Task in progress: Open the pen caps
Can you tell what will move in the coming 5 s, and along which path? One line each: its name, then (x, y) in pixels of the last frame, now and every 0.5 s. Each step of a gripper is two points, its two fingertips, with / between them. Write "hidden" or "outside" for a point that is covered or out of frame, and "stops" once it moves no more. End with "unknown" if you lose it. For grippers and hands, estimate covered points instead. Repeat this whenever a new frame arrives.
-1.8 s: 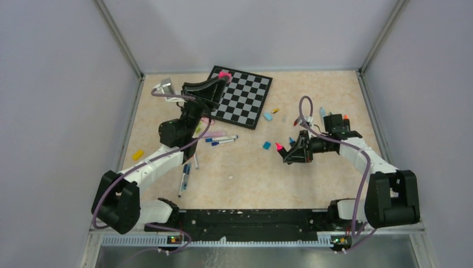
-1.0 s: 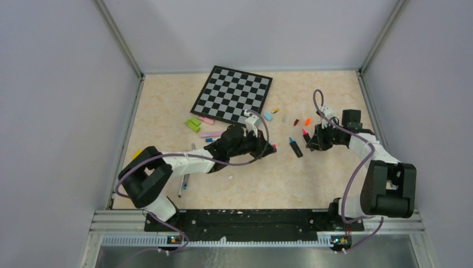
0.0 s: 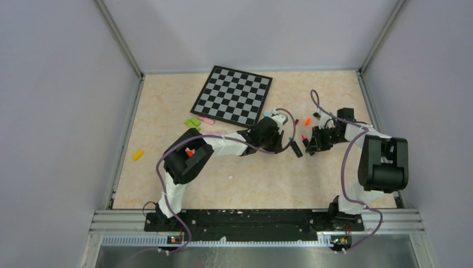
light grey marker: hidden hidden hidden hidden hidden hidden hidden hidden hidden (223, 155) (250, 151)
grey marker cap: hidden hidden hidden hidden hidden hidden hidden hidden hidden (223, 142) (253, 137)
robot's left gripper: (279, 147)/(281, 148) (274, 147)/(279, 150) (261, 136)/(270, 141) (213, 141)/(233, 145) (192, 158)/(210, 156) (193, 160)/(207, 159) (197, 158)/(202, 157) (199, 157)/(200, 157) (203, 160)/(203, 160) (222, 154)/(222, 154) (264, 146)/(264, 146)
robot's right gripper: (307, 150)/(308, 150) (306, 150)/(309, 150) (308, 141)/(311, 139) (305, 141)/(308, 138) (304, 141)/(307, 138) (304, 141)/(306, 138) (304, 141)/(306, 138) (304, 141)/(306, 138) (303, 141)/(306, 138) (300, 143)/(301, 141) (291, 149)/(292, 145)

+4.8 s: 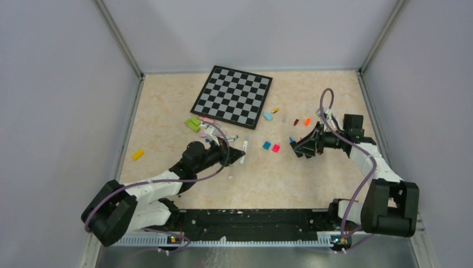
light grey marker: (244, 152) (263, 148) (282, 145) (290, 144) (291, 146) (291, 154) (289, 159) (288, 156) (285, 151) (290, 148) (298, 146)
grey marker cap: (247, 138) (266, 134) (285, 130) (293, 129) (292, 132) (290, 140) (287, 145) (286, 143) (282, 139) (270, 133) (257, 126)
robot's left gripper: (244, 152)/(244, 152) (283, 144)/(283, 144) (289, 144)/(289, 144) (292, 143)/(292, 143) (278, 145)/(289, 154) (272, 138)/(280, 151) (289, 141)/(293, 147) (291, 143)/(291, 143) (283, 134)/(283, 134) (246, 86)/(246, 86) (254, 119)/(254, 119)
robot's right gripper: (293, 148)/(295, 144) (291, 140)/(292, 137) (290, 137)/(291, 135) (288, 137)/(288, 137) (288, 141)/(288, 141) (286, 153)/(286, 153) (285, 155)/(285, 155) (284, 157)/(284, 156) (280, 149)/(280, 149) (281, 161)/(281, 161) (290, 146)/(290, 145)

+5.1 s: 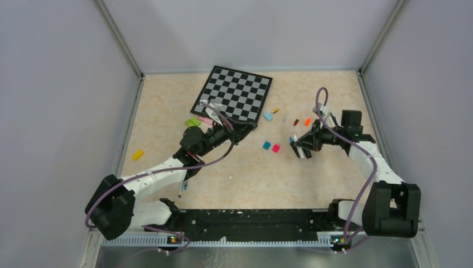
light grey marker: (299, 146) (312, 145) (319, 147) (317, 148) (314, 150) stops
grey marker cap: (256, 125) hidden hidden hidden hidden (283, 151) stops
robot's left gripper: (257, 124)/(257, 124) (282, 154)/(282, 154) (287, 150)/(287, 150) (283, 150)/(285, 151) (282, 149)/(285, 151) (264, 147)/(271, 152) (217, 148)/(237, 154) (189, 154)/(209, 154) (185, 165)/(203, 161) (186, 168)/(195, 165) (186, 170)/(192, 167)
robot's right gripper: (295, 143)/(295, 142) (316, 139)/(316, 139) (316, 142)/(316, 142) (314, 145)/(315, 145) (313, 147)/(315, 146) (313, 140)/(316, 139) (309, 138)/(312, 136) stops

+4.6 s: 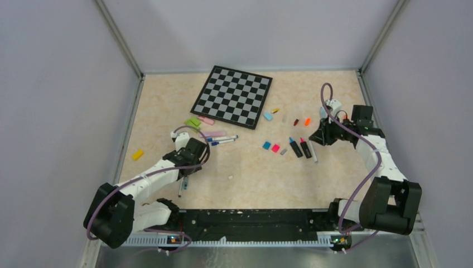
thin teal pen: (186, 177) (189, 177) (196, 177) (205, 175) (210, 175) (213, 177) (215, 181) (245, 161) (280, 148) (291, 143) (291, 144)
clear pen cap: hidden hidden hidden hidden hidden hidden hidden (248, 147) (282, 134) (291, 129) (291, 130)
robot's left gripper: (185, 168)/(194, 165) (187, 170)/(192, 168) (195, 169)/(195, 169) (204, 168)/(207, 167) (208, 169)/(211, 168) (211, 171)/(212, 170) (215, 174)/(215, 174) (248, 152)/(248, 152) (284, 140)/(284, 140) (292, 136)/(292, 136) (274, 131)/(289, 139)
robot's right gripper: (309, 137)/(312, 136) (309, 137)/(312, 136) (309, 138)/(312, 136) (309, 138)/(312, 136) (309, 138)/(312, 136) (309, 138)/(312, 136) (306, 138)/(309, 136) (293, 151)/(294, 145) (288, 151)/(289, 145) stops

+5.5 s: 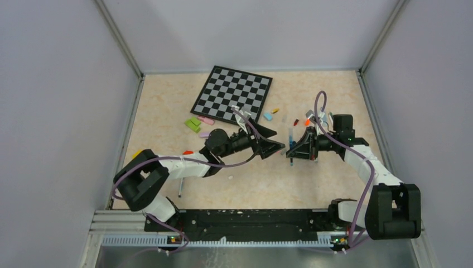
thin teal pen: (291, 150) (291, 150) (292, 149) (298, 145) (305, 141) (316, 141) (324, 144) (322, 149) (319, 151) stops
clear pen cap: (291, 135) (291, 135) (288, 133) (274, 125) (260, 118) (267, 138) (279, 160) (281, 165) (285, 165) (289, 163) hidden
robot's left gripper: (277, 133)/(284, 144) (292, 131)/(295, 137) (294, 131)/(294, 131) (270, 68)/(270, 68) (258, 98)/(258, 98) (275, 144)/(275, 144) (280, 161)/(280, 161) (280, 165)/(280, 165) (284, 165)/(284, 165) (292, 159)/(292, 159) (292, 156)/(292, 156)
robot's right gripper: (286, 154)/(285, 154) (285, 155)/(285, 155) (284, 155)/(284, 154) (280, 161)/(280, 161) (294, 145)/(294, 145) (318, 141)/(318, 141) (322, 147)/(322, 147) (320, 152)/(321, 152) (319, 152)/(322, 152) (321, 148)/(324, 148) (323, 145)/(326, 145)

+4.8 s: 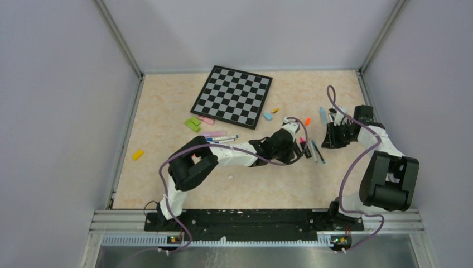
white pen with dark cap: hidden hidden hidden (183, 181) hidden hidden (183, 181) (183, 181) (184, 181) (193, 179) (202, 176)
robot's left gripper: (293, 156)/(293, 156) (290, 154)/(292, 155) (288, 155)/(293, 157) (270, 153)/(278, 158) (224, 155)/(243, 161) (193, 165)/(212, 161) (182, 168)/(200, 162) (179, 174)/(193, 168) (184, 174)/(190, 170) (192, 171)/(193, 171) (200, 171)/(205, 168)
robot's right gripper: (323, 146)/(325, 145) (323, 145)/(326, 144) (323, 144)/(326, 143) (321, 140)/(324, 139) (318, 139)/(321, 138) stops

